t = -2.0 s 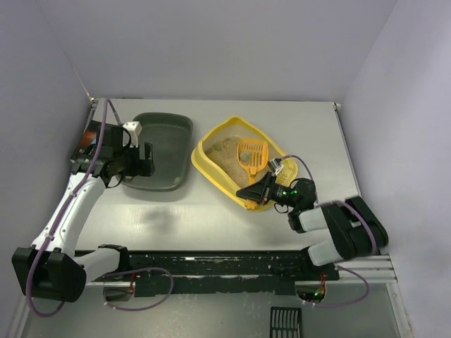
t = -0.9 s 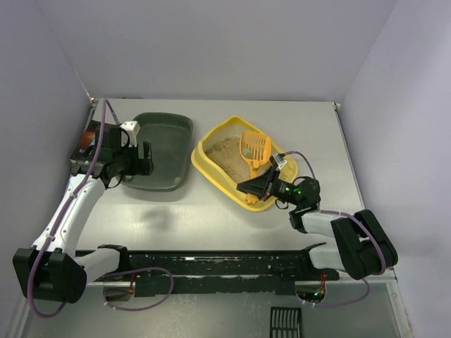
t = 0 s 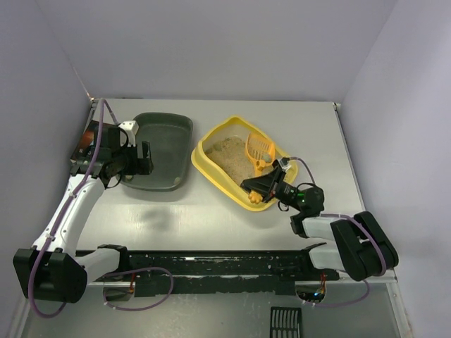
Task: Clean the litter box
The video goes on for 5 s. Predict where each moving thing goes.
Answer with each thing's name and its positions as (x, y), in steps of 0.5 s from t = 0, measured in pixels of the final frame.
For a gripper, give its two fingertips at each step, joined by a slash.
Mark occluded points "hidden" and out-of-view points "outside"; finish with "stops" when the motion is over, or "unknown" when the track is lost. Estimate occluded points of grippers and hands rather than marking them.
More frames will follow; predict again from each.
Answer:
orange slotted litter scoop: (259, 158) (260, 155) (260, 152) (243, 145) (201, 130) (173, 137) (165, 143) (164, 155) (181, 120) (219, 119) (243, 142)
gray-green litter clump: (266, 157) (267, 153) (268, 150) (250, 141) (208, 125) (170, 138) hidden (154, 168) (147, 171) (142, 173) hidden
left gripper: (146, 142)/(134, 143) (145, 141)/(133, 142) (145, 140)/(133, 141) (133, 121)/(120, 123) (109, 107)/(96, 109) (85, 99)/(72, 103) (75, 101)/(63, 108) (73, 105)/(60, 112) (84, 88)/(71, 94) (134, 84)/(121, 87) (194, 91)/(182, 91)
right gripper: (240, 184)/(243, 188) (241, 183)/(244, 186) (242, 182)/(245, 185) (230, 175)/(233, 178) (193, 164)/(197, 167) (171, 170)/(176, 171) (172, 175)/(178, 175) (175, 188)/(180, 185) (189, 159)/(195, 161) (219, 157)/(225, 159) (240, 176)/(246, 176)

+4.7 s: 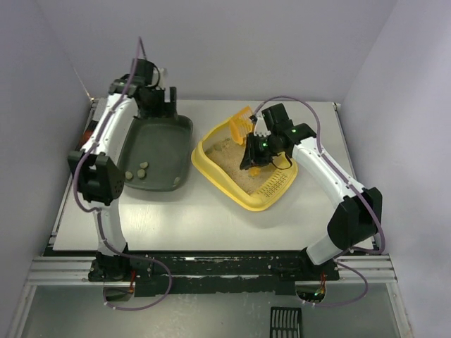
orange slotted litter scoop: (245, 134) (242, 150) (246, 153) (241, 156) (237, 145) (233, 151) (226, 151) (221, 154) (217, 153) (223, 148) (227, 149)
gray-green litter clump: (218, 147) (218, 147) (218, 147) (218, 147) (218, 147) (217, 147) (210, 146) (208, 147) (207, 150) hidden (226, 143)
left gripper: (173, 87)/(161, 88) (213, 94)/(202, 94) (227, 106)/(217, 105) (229, 106)/(220, 106) (228, 118)/(220, 116) (220, 112)/(211, 111) (219, 114)/(209, 114) (219, 113)/(209, 113) (219, 107)/(208, 107) (217, 101)/(206, 101) (211, 96)/(201, 96)
right gripper: (240, 168)/(246, 168) (240, 183)/(246, 183) (243, 184)/(248, 184) (238, 185)/(244, 185) (237, 174)/(243, 173) (233, 178)/(238, 177) (224, 175)/(229, 176) (219, 171)/(224, 174) (217, 168)/(221, 171) (219, 165)/(223, 168) (223, 170)/(226, 173)

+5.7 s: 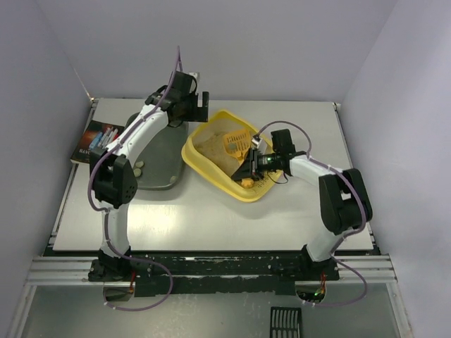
orange slotted litter scoop: (239, 150) (244, 144) (245, 145) (240, 146) (241, 147) (233, 154) (227, 155) (222, 146) (195, 143) (161, 155) (165, 164)
gray-green litter clump: (232, 146) (235, 137) (238, 140) (236, 146) (236, 147) (229, 153) (229, 148) (228, 138) hidden (157, 161) (150, 177)
left gripper: (206, 92)/(195, 92) (181, 104)/(170, 105) (160, 126)/(149, 127) (150, 130)/(139, 131) (147, 130)/(136, 132) (145, 132)/(133, 134) (141, 133)/(130, 134) (134, 120)/(122, 123) (115, 94)/(100, 99) (97, 81)/(83, 88) (96, 88)/(83, 93)
right gripper: (231, 177)/(235, 180) (231, 176)/(235, 179) (230, 178)/(233, 181) (225, 177)/(228, 180) (225, 180)/(228, 183) (220, 184)/(222, 187) (215, 183)/(217, 186) (211, 176)/(214, 180) (190, 176)/(194, 178) (169, 189)/(174, 187) (176, 196)/(181, 194)

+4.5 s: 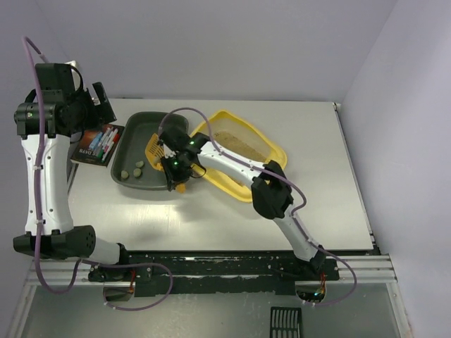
orange slotted litter scoop: (160, 157) (166, 165) (195, 135) (231, 107) (249, 120) (252, 120) (255, 119) (254, 123) (253, 131) (254, 145) (256, 157)
yellow litter box with sand: (234, 156) (234, 156) (234, 156) (234, 156) (234, 156) (234, 156) (234, 156) (234, 156) (236, 156) (242, 160) (250, 169)
gray-green litter clump: (157, 161) (150, 179) (148, 183) (149, 184) (149, 184) (149, 184) (149, 184) hidden hidden hidden hidden
left gripper: (97, 82)/(83, 89) (96, 88)/(83, 93) (105, 102)/(92, 106) (117, 113)/(106, 117) (153, 101)/(142, 103) (195, 97)/(184, 98) (212, 105)/(203, 105) (207, 122)/(200, 121) (203, 131)/(197, 129) (210, 132)/(205, 129) (225, 134)/(220, 132)
right gripper: (169, 190)/(174, 189) (177, 197)/(182, 194) (196, 172)/(201, 172) (222, 148)/(226, 151) (237, 154)/(241, 157) (238, 153)/(242, 155) (240, 153)/(243, 155) (240, 156)/(243, 159) (241, 165)/(245, 168) (246, 179)/(251, 181) (252, 189)/(257, 189)

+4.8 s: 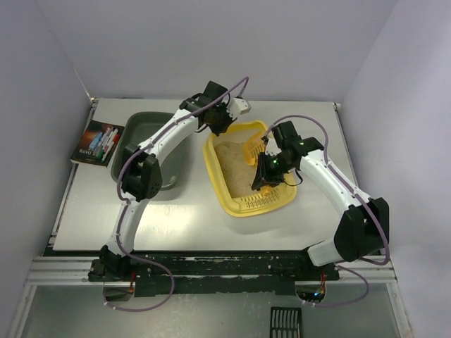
orange slotted litter scoop: (256, 157) (255, 158) (251, 159) (242, 154) (237, 155) (238, 156) (247, 159) (258, 164) (259, 164) (261, 161) (271, 145)
gray-green litter clump: hidden (233, 145) (233, 145) (232, 145) (231, 147) (231, 151) (239, 155) (250, 159) (253, 161) (262, 165) (271, 142)
left gripper: (219, 134)/(215, 132) (227, 122)/(222, 120) (218, 92)/(211, 92) (210, 102)/(205, 102) (208, 113)/(203, 114) (206, 114)/(201, 115) (204, 115)/(199, 115) (189, 111)/(184, 112) (162, 113)/(156, 113) (152, 132)/(147, 132) (152, 133)/(147, 133)
right gripper: (252, 189)/(257, 189) (251, 189)/(257, 189) (248, 188)/(253, 187) (240, 183)/(244, 181) (231, 183)/(236, 183) (232, 183)/(237, 184) (239, 186)/(244, 188) (246, 193)/(250, 196) (244, 193)/(247, 197) (243, 187)/(245, 192) (248, 175)/(251, 179)

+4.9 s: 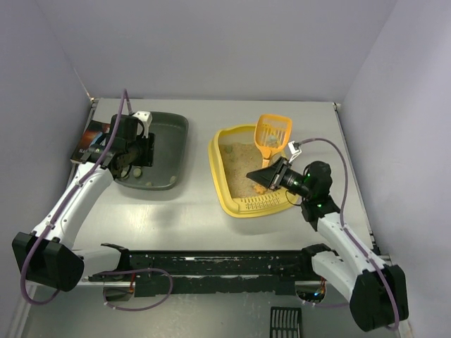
orange slotted litter scoop: (270, 143) (275, 156) (261, 157) (250, 155) (250, 147) (222, 146) (177, 142) (160, 144) (165, 154) (191, 126) (237, 126)
gray-green litter clump: (271, 140) (270, 155) (253, 156) (240, 152) (240, 143) (219, 148) (174, 145) hidden hidden (166, 170) (166, 170)
left gripper: (152, 133)/(147, 133) (152, 134)/(147, 134) (150, 135)/(145, 135) (148, 135)/(143, 135) (144, 135)/(139, 136) (105, 117)/(99, 119) (69, 99)/(60, 104) (66, 98)/(54, 106) (69, 102)/(57, 110) (83, 77)/(70, 86) (162, 73)/(149, 78)
right gripper: (247, 174)/(249, 177) (259, 185)/(263, 188) (249, 188)/(253, 191) (240, 186)/(243, 190) (240, 180)/(242, 184) (214, 180)/(217, 184) (174, 177)/(178, 179) (162, 179)/(167, 179) (171, 191)/(176, 189) (192, 167)/(198, 168) (229, 164)/(234, 167)

